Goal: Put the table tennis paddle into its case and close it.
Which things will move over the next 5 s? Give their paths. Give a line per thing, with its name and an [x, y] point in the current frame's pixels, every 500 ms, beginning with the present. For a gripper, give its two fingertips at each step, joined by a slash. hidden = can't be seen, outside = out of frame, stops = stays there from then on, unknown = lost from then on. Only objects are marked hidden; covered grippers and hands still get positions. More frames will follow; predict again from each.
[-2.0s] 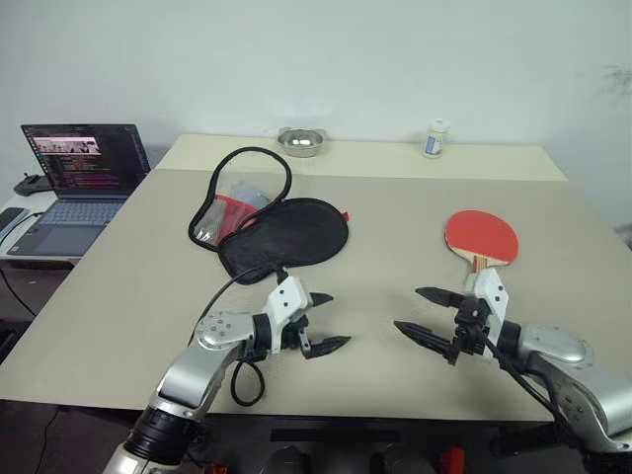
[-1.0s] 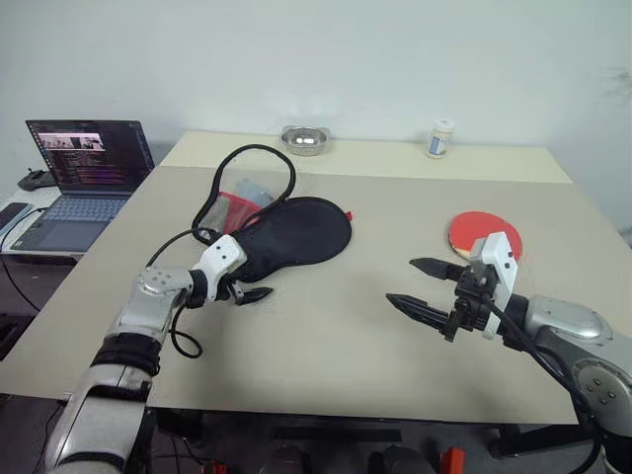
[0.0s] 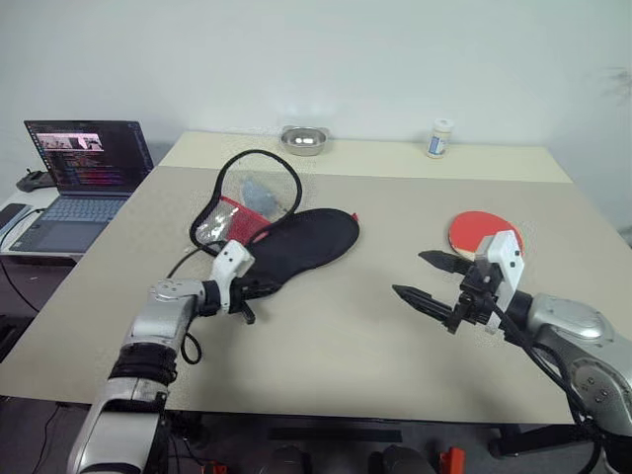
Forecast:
red and black paddle case: [274, 228] [334, 237] [339, 244] [340, 244] [337, 244] [331, 243] [335, 247] [344, 253] [349, 258] stops
red table tennis paddle: [485, 247] [490, 249] [482, 246] [482, 246] [479, 245] [474, 243] [476, 243] [476, 243] [476, 243] [475, 242] [468, 240]
pale blue plush zipper charm: [260, 198] [303, 202] [303, 206] [303, 206] [300, 206] [294, 206] [295, 209] [298, 215] [301, 217] stops
left gripper: [276, 283]/[279, 287] [361, 290]/[364, 294] [362, 282]/[377, 307] [316, 269]/[328, 301] [304, 271]/[315, 301] [313, 271]/[322, 302] [317, 274]/[325, 305] [325, 273]/[333, 306] [333, 271]/[341, 304] [344, 258]/[351, 294] [349, 252]/[358, 287]
right gripper: [418, 254]/[392, 286] [451, 279]/[429, 315] [447, 273]/[423, 307] [414, 285]/[384, 302] [396, 276]/[368, 295] [363, 285]/[352, 297] [387, 295]/[381, 305] [430, 272]/[414, 284] [467, 243]/[437, 256] [491, 236]/[458, 251] [474, 254]/[456, 260]

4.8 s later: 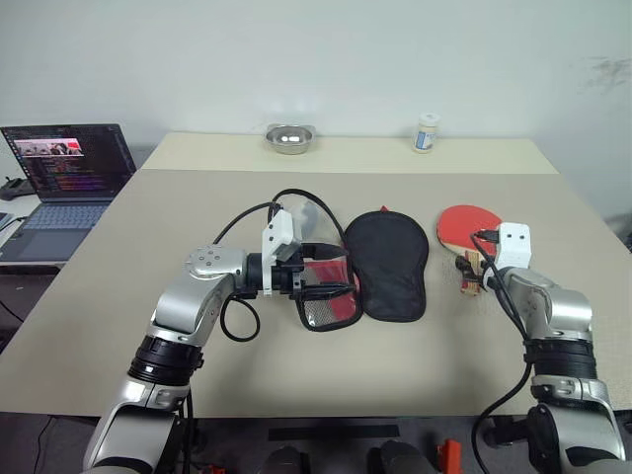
red and black paddle case: [350, 261] [349, 261] [350, 261] [348, 261] [346, 261] [345, 261] [345, 261] [344, 261] [350, 260] [368, 257] [386, 257]
red table tennis paddle: [472, 241] [461, 239] [485, 228] [447, 236] [408, 243] [383, 251] [382, 254] [382, 255] [387, 256] stops
left gripper: [349, 252]/[357, 287] [351, 252]/[359, 287] [347, 253]/[355, 287] [335, 253]/[344, 287] [324, 254]/[332, 287] [315, 248]/[322, 282] [315, 244]/[322, 277] [289, 248]/[298, 275] [275, 266]/[280, 278] [318, 269]/[318, 272] [367, 252]/[367, 255]
right gripper: [480, 252]/[456, 260] [464, 257]/[455, 261] [487, 249]/[478, 252] [452, 259]/[443, 262] [418, 269]/[408, 272] [395, 278]/[386, 281] [399, 275]/[379, 277] [420, 258]/[390, 274] [450, 257]/[425, 291] [477, 267]/[456, 310] [485, 265]/[461, 301]

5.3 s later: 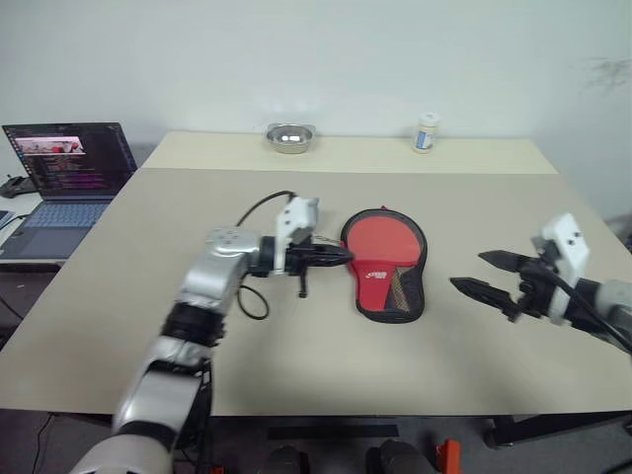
red and black paddle case: [385, 264] [390, 264] [389, 265] [363, 269] [333, 284] [331, 321] [345, 331] stops
red table tennis paddle: [385, 256] [390, 257] [389, 257] [363, 260] [332, 275] [330, 309] [344, 319] stops
pale blue plush zipper charm: [301, 218] [306, 217] [305, 217] [294, 218] [274, 226] [244, 260] [261, 267] stops
left gripper: [354, 255]/[354, 258] [328, 256]/[328, 259] [323, 254]/[323, 257] [314, 267]/[314, 270] [301, 284]/[301, 288] [304, 297]/[304, 301] [308, 300]/[307, 303] [309, 299]/[309, 302] [308, 290]/[307, 293] [269, 251]/[282, 269] [247, 237]/[266, 264]
right gripper: [478, 255]/[449, 279] [450, 265]/[420, 275] [436, 272]/[405, 277] [396, 277]/[379, 283] [353, 292]/[348, 297] [355, 328]/[351, 333] [371, 341]/[366, 345] [379, 334]/[371, 343] [377, 274]/[355, 307] [350, 290]/[326, 321] [339, 294]/[315, 324]

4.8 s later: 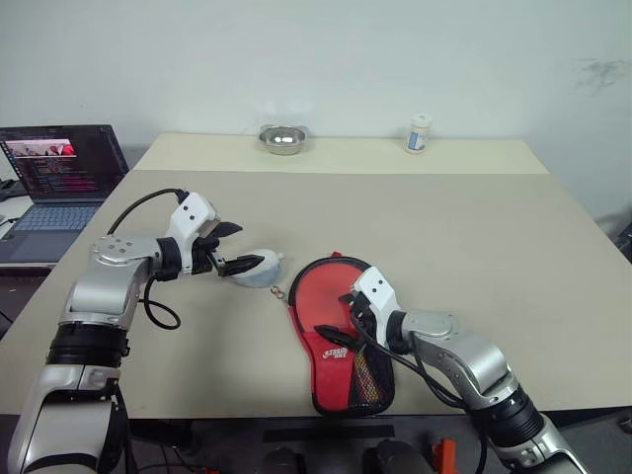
pale blue plush zipper charm: [257, 269] [260, 274] [262, 277] [273, 262] [291, 242] [335, 223] [411, 235] [421, 252] [413, 257] [415, 255] [419, 256]
left gripper: [243, 228]/[265, 258] [252, 250]/[268, 274] [260, 267]/[268, 280] [274, 258]/[278, 263] [291, 236]/[294, 241] [338, 219]/[341, 225] [414, 232]/[416, 239] [431, 251]/[433, 258] [413, 211]/[430, 233] [354, 229]/[367, 256] [346, 261]/[355, 292]
right gripper: [339, 298]/[314, 328] [340, 288]/[315, 319] [337, 290]/[312, 320] [336, 291]/[311, 322] [340, 293]/[315, 325] [341, 295]/[316, 327] [346, 298]/[322, 330] [346, 298]/[322, 330] [336, 294]/[310, 325] [377, 264]/[349, 295] [427, 242]/[395, 267]

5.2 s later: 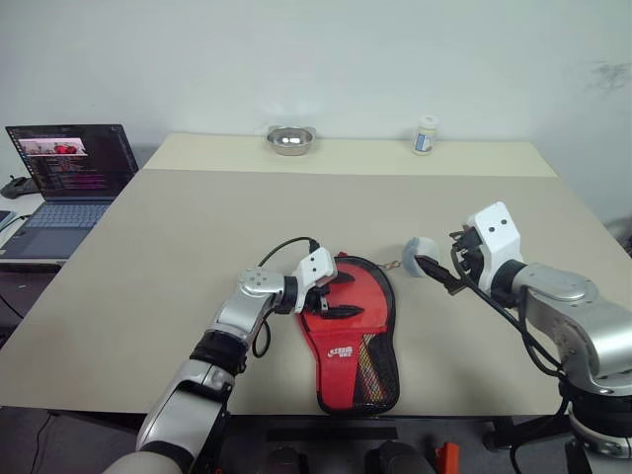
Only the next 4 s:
red and black paddle case: [350, 333] [351, 333] [350, 333] [354, 334] [359, 338] [364, 341] stops
red table tennis paddle: [349, 321] [350, 321] [349, 321] [353, 323] [358, 326] [364, 329] stops
pale blue plush zipper charm: [421, 257] [424, 257] [429, 256] [436, 272] [450, 340] [464, 408] [457, 451] [395, 458] [394, 457]
left gripper: [355, 278]/[364, 310] [356, 273]/[365, 305] [359, 282]/[365, 314] [362, 283]/[367, 316] [367, 287]/[373, 319] [373, 290]/[378, 322] [376, 292]/[381, 324] [371, 283]/[377, 315] [354, 252]/[364, 284]
right gripper: [450, 235]/[415, 257] [426, 239]/[396, 256] [428, 249]/[417, 259] [436, 268]/[428, 276] [452, 338]/[445, 347] [469, 408]/[461, 418] [476, 426]/[466, 447] [456, 313]/[444, 360] [449, 264]/[426, 289]

